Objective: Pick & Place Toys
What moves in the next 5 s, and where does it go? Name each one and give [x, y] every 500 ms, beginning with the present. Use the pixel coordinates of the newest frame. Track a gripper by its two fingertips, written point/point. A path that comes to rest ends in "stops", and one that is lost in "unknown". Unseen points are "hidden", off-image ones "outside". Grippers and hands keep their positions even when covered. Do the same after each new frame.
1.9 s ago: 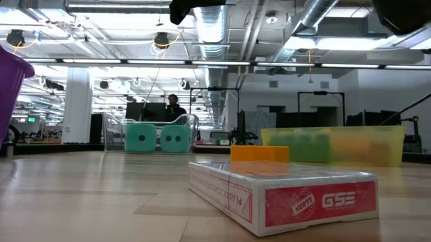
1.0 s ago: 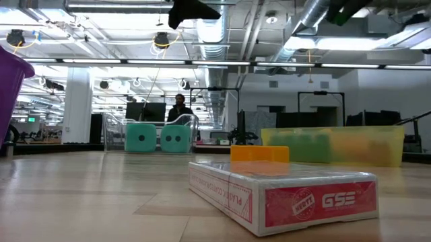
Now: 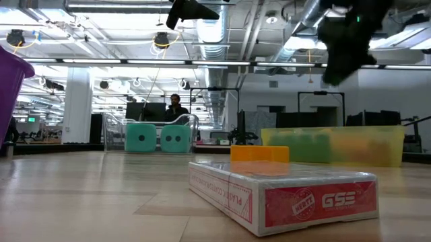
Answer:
green toy block: [333, 77] [355, 102] [364, 113] [364, 116] [357, 155] stops
robot's left gripper: [219, 16]/[229, 0] [219, 18]/[228, 2] [219, 19]/[228, 4] [219, 19]/[228, 4] [219, 19]/[228, 4] [224, 6]/outside outside [236, 38]/[247, 26] [259, 112]/[275, 107] [255, 157]/[273, 160] [259, 162]/[271, 163]
robot's right gripper: [326, 80]/[331, 83] [348, 114]/[355, 119] [354, 115]/[361, 119] [352, 114]/[363, 120] [350, 113]/[363, 121] [348, 112]/[360, 120] [342, 108]/[354, 117] [323, 85]/[332, 101] [333, 65]/[334, 87] [341, 63]/[340, 84] [345, 64]/[344, 86]

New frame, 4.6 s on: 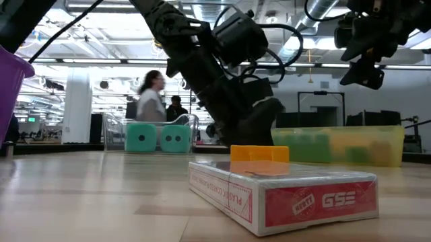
small orange toy block: hidden hidden [280, 111] [277, 66] [284, 29] [285, 23] [285, 23] [292, 36] [328, 87] [350, 106] [350, 116]
robot's left gripper: [257, 160]/[274, 162] [261, 161]/[271, 162] [276, 123]/[286, 118] [274, 72]/[282, 63] [284, 31]/[289, 15] [285, 26]/[289, 9] [285, 27]/[289, 9] [278, 43]/[284, 21] [252, 29]/[255, 11] outside outside
robot's right gripper: [341, 63]/[341, 84] [345, 64]/[344, 86] [342, 61]/[337, 81] [323, 47]/[309, 56] [302, 25]/[289, 29] [284, 21]/[274, 24] [280, 22]/[276, 23] [278, 29]/[276, 32] [324, 93]/[328, 97] [340, 110]/[346, 114] [340, 112]/[347, 116]

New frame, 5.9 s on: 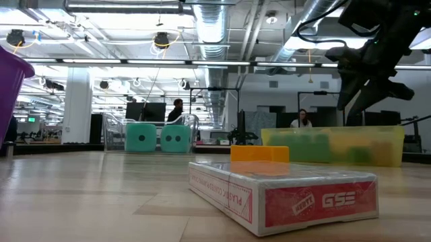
large orange toy block: [260, 159] [260, 159] [260, 159] [260, 159] [260, 159] [258, 159] [258, 158] [257, 158] [263, 157] [271, 157] [270, 157]
robot's left gripper: outside outside [249, 6]/outside [246, 90]/[287, 55] [246, 129]/[285, 124] [249, 141]/[287, 135] [241, 152]/[275, 152] [247, 153]/[279, 149] [257, 146]/[287, 140] [274, 135]/[300, 127] [262, 131]/[300, 129]
robot's right gripper: [338, 111]/[349, 117] [325, 97]/[335, 106] [328, 78]/[336, 90] [339, 32]/[341, 50] [349, 25]/[348, 44] [349, 26]/[347, 44] [349, 26]/[347, 45] [349, 26]/[347, 45] [349, 26]/[347, 45] [349, 26]/[347, 45] [355, 26]/[352, 45]

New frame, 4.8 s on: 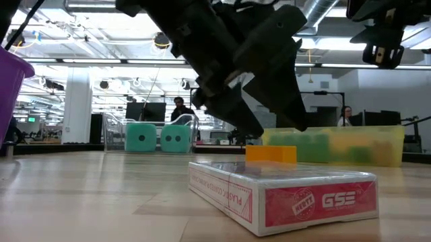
large orange toy block: [271, 157] [270, 157] [288, 145] [333, 116] [348, 56] [359, 14] [364, 1] [366, 0] [374, 0] [395, 7] [403, 83]
robot's left gripper: [263, 134]/[304, 126] [256, 165]/[298, 171] [261, 163]/[291, 166] [323, 139]/[361, 102] [355, 61]/[375, 7] [362, 33]/outside [370, 7]/outside outside [375, 6]/outside outside outside
robot's right gripper: [354, 24]/[352, 43] [355, 27]/[353, 46] [355, 28]/[353, 46] [358, 16]/[348, 34] outside outside outside/[350, 2] outside outside outside/[390, 12] [416, 76]/[412, 88]

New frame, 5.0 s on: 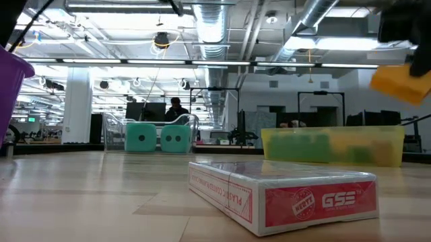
large orange toy block: [403, 83] [358, 101] [353, 115] [349, 121] [350, 125] [356, 130] [364, 132] stops
robot's right gripper: [416, 76]/[412, 88] [357, 101]/[365, 109] [341, 118]/[352, 123] [350, 124]/[360, 127] [345, 122]/[355, 126] [341, 120]/[359, 127] [331, 116]/[349, 124] [298, 86]/[312, 101] [287, 32]/[296, 59] outside/[293, 15] outside

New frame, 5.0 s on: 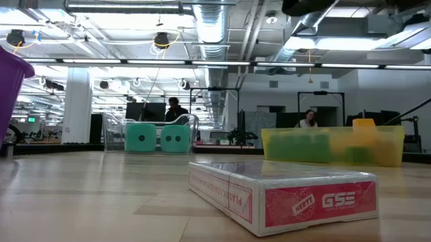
red and white playing card box: [283, 194] [283, 194] [283, 194] [285, 193] [297, 189] [312, 184] [328, 180] [335, 164] [337, 157] [334, 167] [331, 177]
robot's right gripper: outside outside/[267, 46] [197, 87]/[261, 132] [234, 127]/[298, 165] [272, 137]/[329, 171] [298, 133]/[342, 172] [310, 144]/[340, 171] [322, 147]/[350, 181] [338, 158]/[366, 190] [352, 145]/[376, 173] [346, 136]/[347, 138]

